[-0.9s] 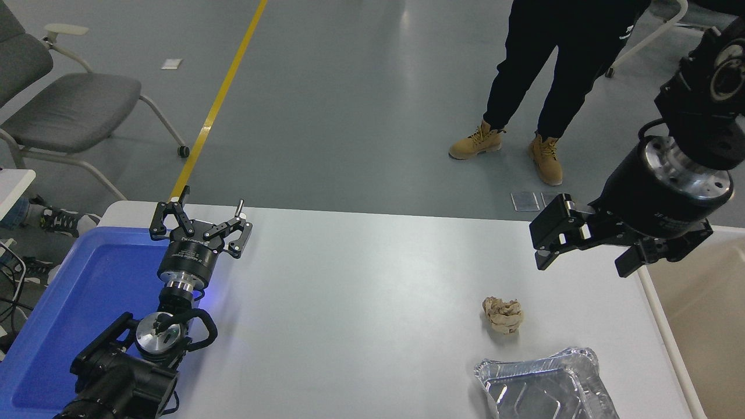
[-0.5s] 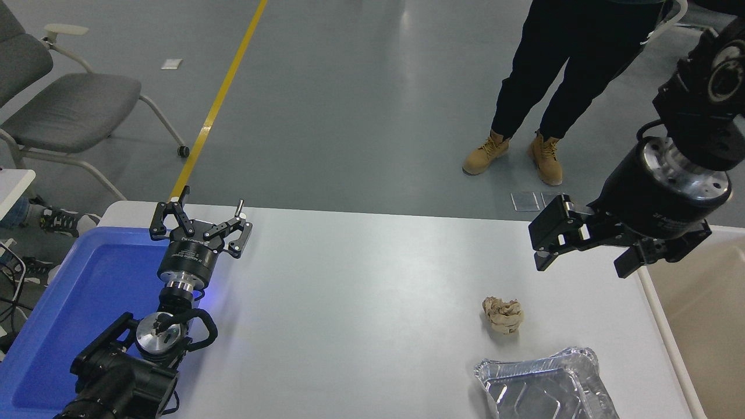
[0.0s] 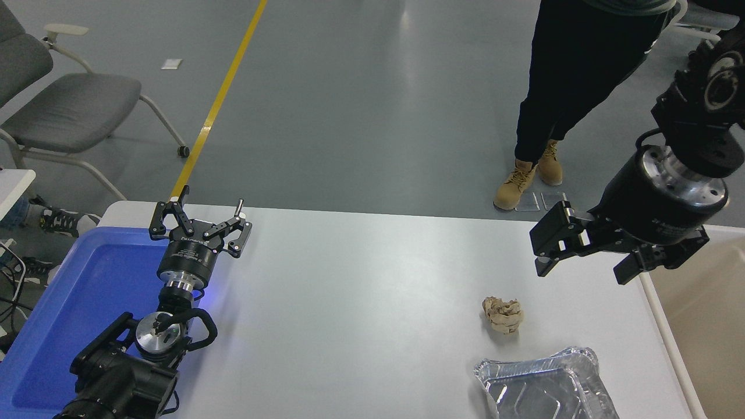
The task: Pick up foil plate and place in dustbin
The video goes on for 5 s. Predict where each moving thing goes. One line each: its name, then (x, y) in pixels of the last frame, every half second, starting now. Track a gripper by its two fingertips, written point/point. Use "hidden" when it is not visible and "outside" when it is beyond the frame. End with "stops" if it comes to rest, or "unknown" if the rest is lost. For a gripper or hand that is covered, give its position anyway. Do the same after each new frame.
silver foil plate: (547, 395) (547, 395) (547, 395) (547, 395) (547, 395) (551, 395) (556, 390) (583, 350) (615, 282) (660, 186) (722, 125)
robot's right gripper: (546, 267)/(619, 276) (554, 272)/(625, 280) (569, 307)/(631, 309) (583, 368)/(634, 360) (588, 402)/(632, 394) (605, 399)/(613, 397) (611, 394)/(611, 394) (638, 358)/(638, 358) (681, 267)/(681, 267) (728, 197)/(728, 197) outside

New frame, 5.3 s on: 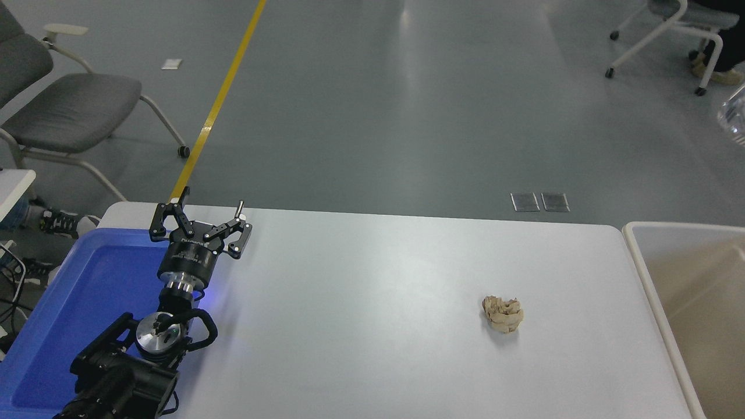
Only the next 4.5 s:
silver foil plate: (744, 119) (744, 193) (744, 273) (720, 311) hidden hidden hidden hidden hidden hidden
grey wheeled chair: (61, 107) (62, 107) (73, 102) (95, 94) (114, 89) (126, 86) (132, 85) stops
robot's right gripper: outside outside outside outside outside outside (730, 143)/outside (651, 148)/(705, 170) (601, 173)/(664, 179) (570, 245)/(635, 244)

